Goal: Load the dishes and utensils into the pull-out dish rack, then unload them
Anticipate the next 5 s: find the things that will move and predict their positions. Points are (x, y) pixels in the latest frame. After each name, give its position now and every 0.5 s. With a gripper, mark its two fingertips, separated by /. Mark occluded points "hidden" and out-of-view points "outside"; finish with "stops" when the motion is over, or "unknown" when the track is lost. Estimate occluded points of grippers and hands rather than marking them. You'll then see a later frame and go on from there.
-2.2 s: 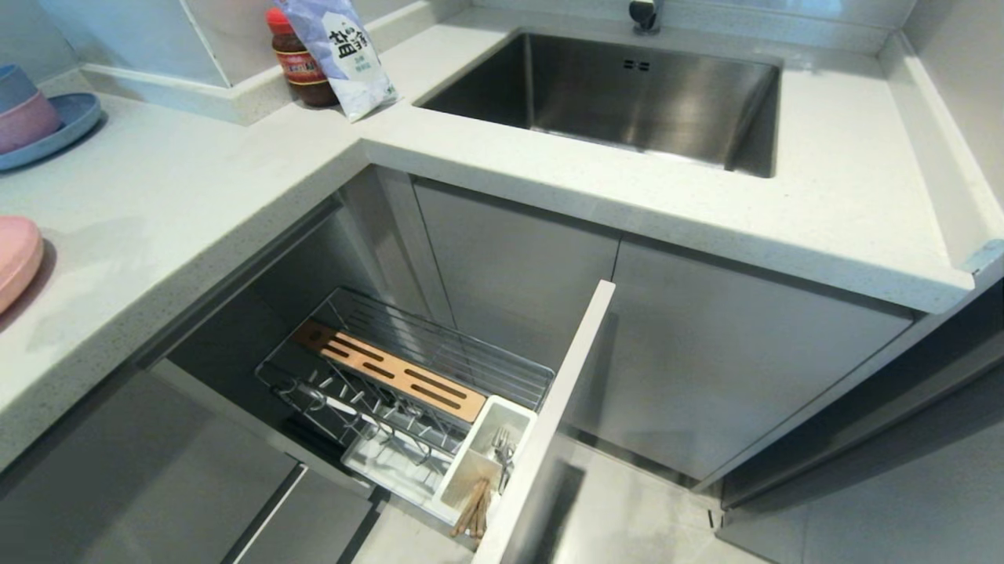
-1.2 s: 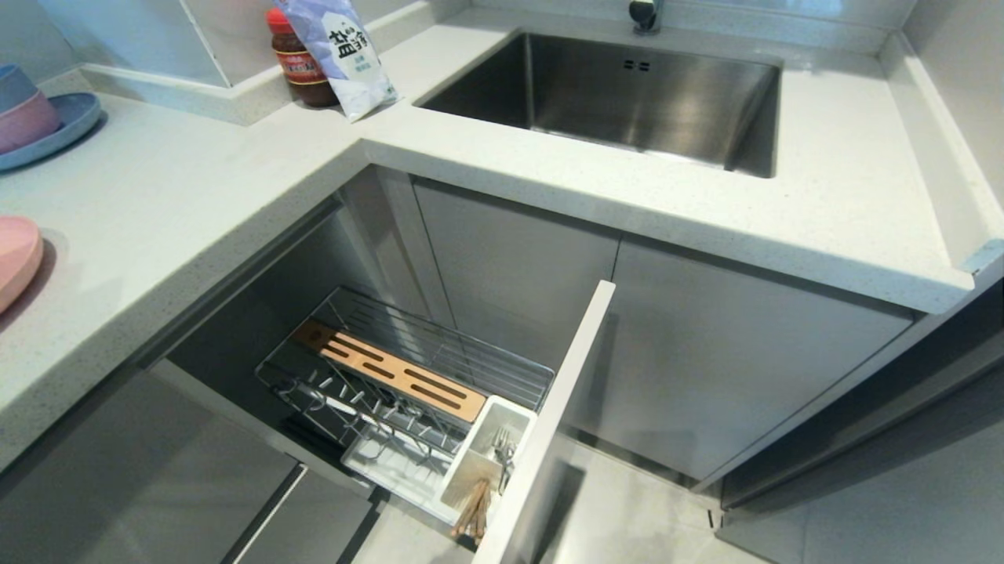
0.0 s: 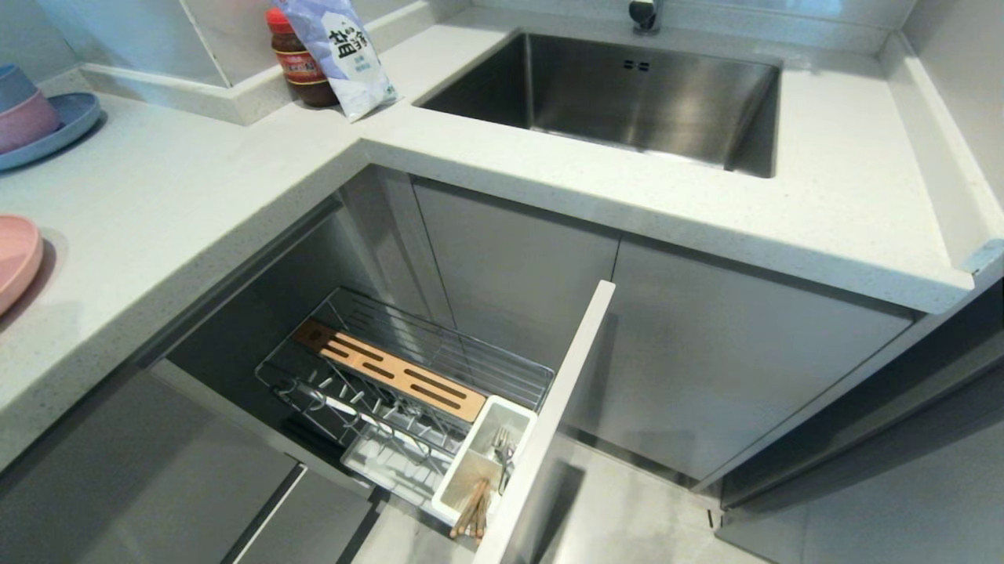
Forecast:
robot's left gripper: outside outside outside outside outside (131, 97)/(132, 95) (302, 325)/(304, 325) (377, 447)/(379, 447) (381, 497)/(431, 499) (386, 522)/(462, 527) (383, 529)/(467, 537)

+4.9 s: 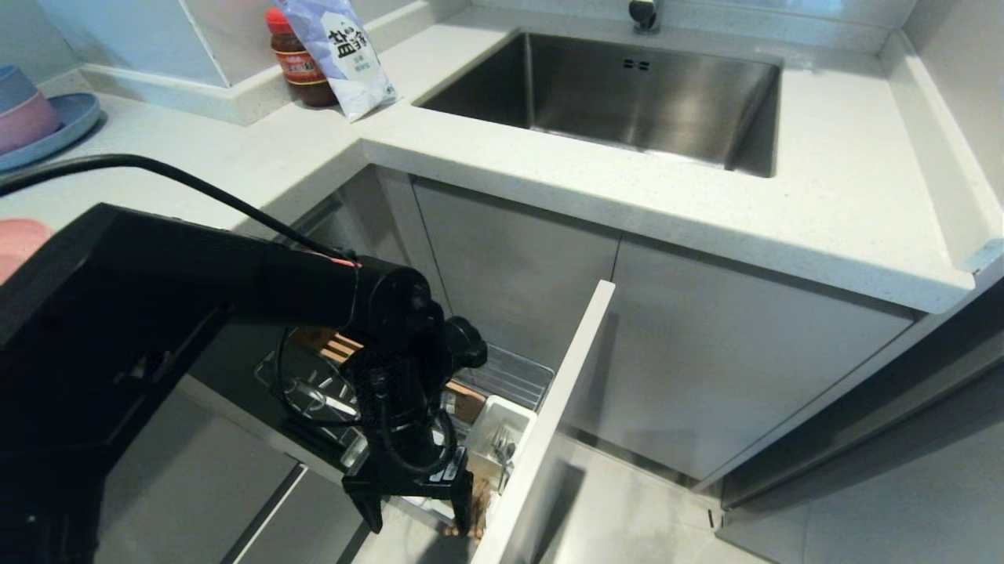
wooden chopstick: (466, 506) (460, 503) (456, 502) (455, 501) (455, 501) (455, 501) (455, 501) (447, 497) (450, 495) (445, 486) (433, 479)
robot's left gripper: (383, 528)/(466, 535) (370, 521)/(455, 532) (364, 521)/(450, 532) (374, 531)/(459, 540) (384, 535)/(469, 542) (385, 535)/(469, 542) (390, 532)/(469, 537) (427, 531)/(438, 532) (440, 533)/(447, 533) (432, 525)/(439, 525) (417, 525)/(425, 525)

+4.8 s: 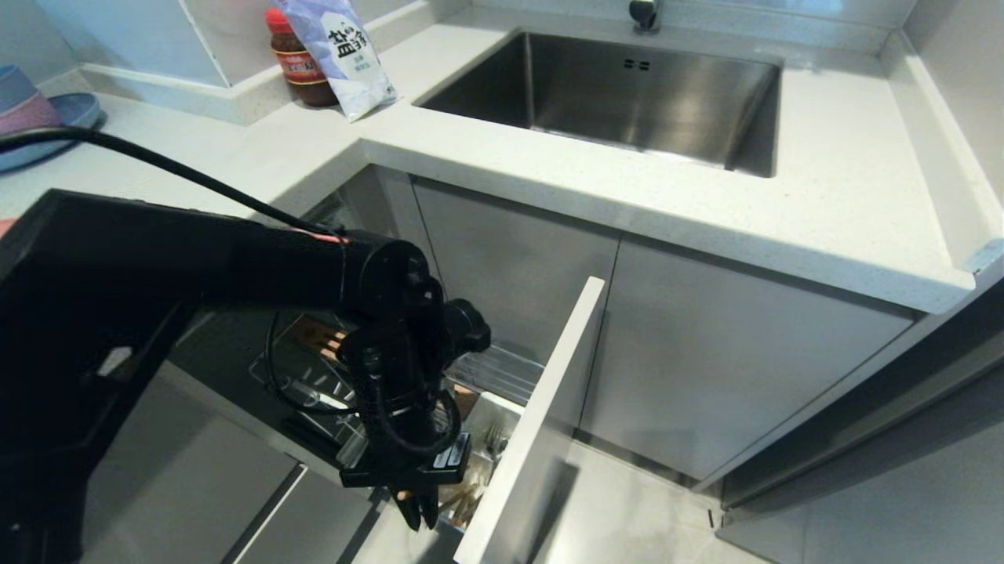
wooden chopstick: (439, 481) (423, 477) (393, 462) (281, 339) (168, 216) (66, 144) (8, 111) hidden hidden hidden hidden
robot's left gripper: (424, 525)/(432, 525) (399, 535)/(407, 535) (383, 534)/(392, 535) (330, 474)/(340, 474) (200, 304)/(208, 299) (68, 201)/(76, 195) outside/(6, 220) (10, 250)/(18, 243) (22, 259)/(30, 253) (19, 271)/(26, 264) (7, 275)/(14, 267)

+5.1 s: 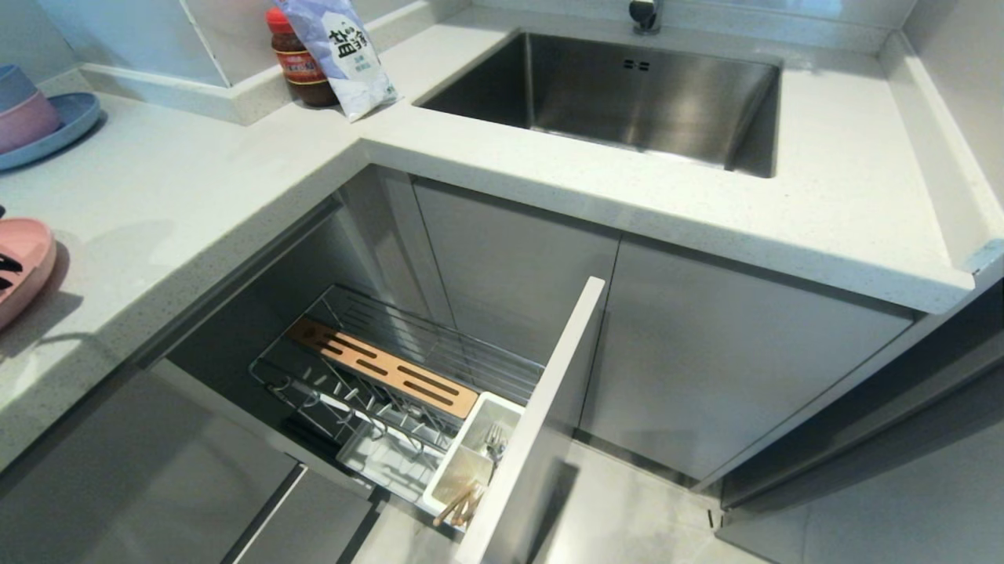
robot's left gripper: (5, 277)/(12, 269) (12, 285)/(19, 278) (11, 293)/(27, 277) outside/(46, 251) outside/(45, 232) outside/(33, 205) outside (21, 71)/(22, 69) (227, 197)/(228, 196) (327, 361)/(329, 361) (343, 444)/(359, 443)

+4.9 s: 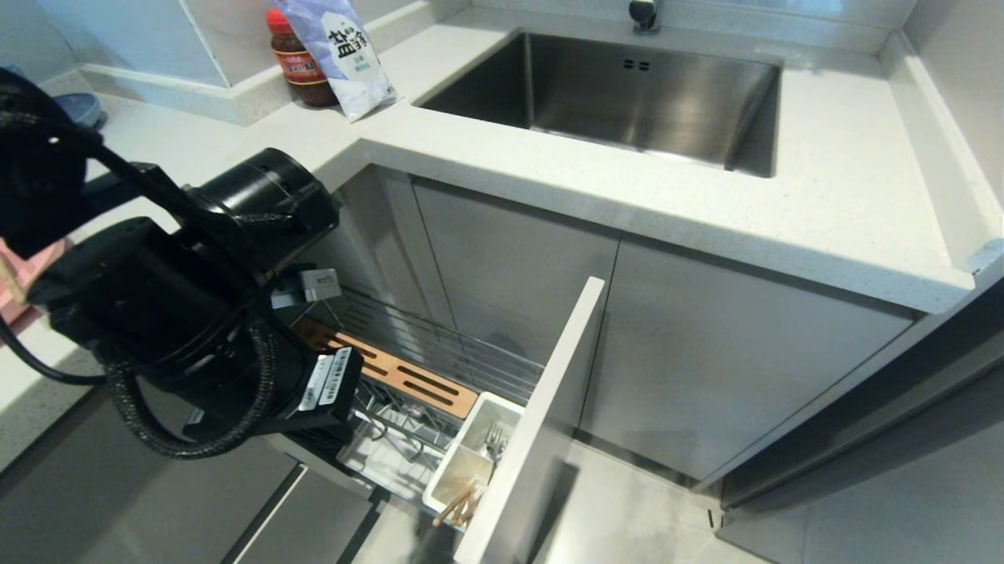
wooden chopstick: (457, 503) (457, 503) (457, 503) (456, 503) (453, 502) (447, 497) (447, 497) (447, 497) (444, 497) (438, 497) (415, 490)
robot's left gripper: (343, 439)/(349, 438) (343, 475)/(409, 474) (354, 501)/(438, 503) (361, 513)/(450, 517) (352, 516)/(443, 521) (338, 524)/(429, 536) (363, 524)/(450, 529) (374, 526)/(442, 529) (419, 532)/(426, 532) (420, 539)/(428, 539) (394, 537)/(402, 537)

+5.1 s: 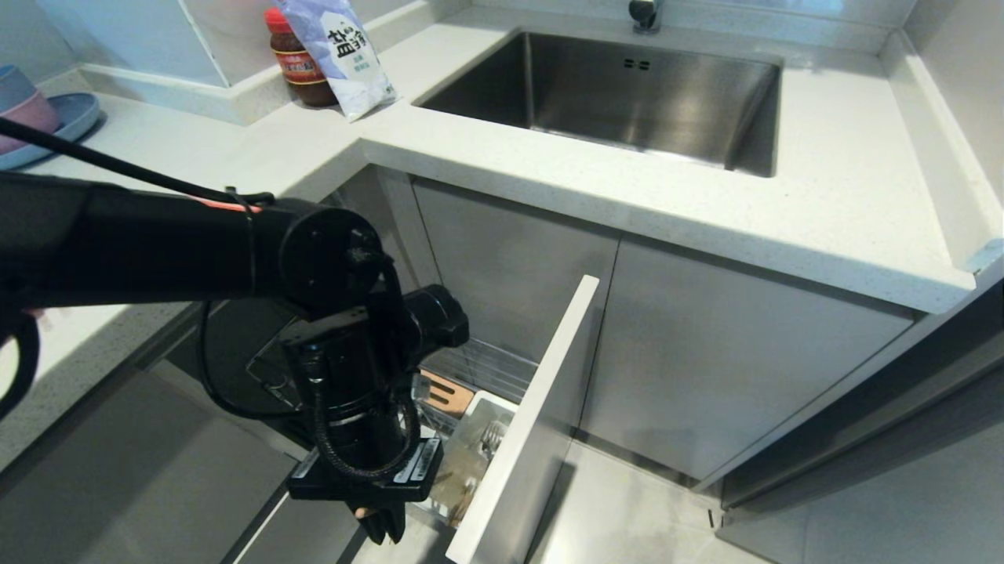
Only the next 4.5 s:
wooden chopstick: (411, 489) (358, 503) (249, 331) hidden hidden hidden hidden hidden (3, 243) (3, 243)
robot's left gripper: (388, 538)/(397, 539) (337, 562)/outside (224, 474)/(231, 477) (8, 229)/(9, 223) outside outside outside outside outside outside

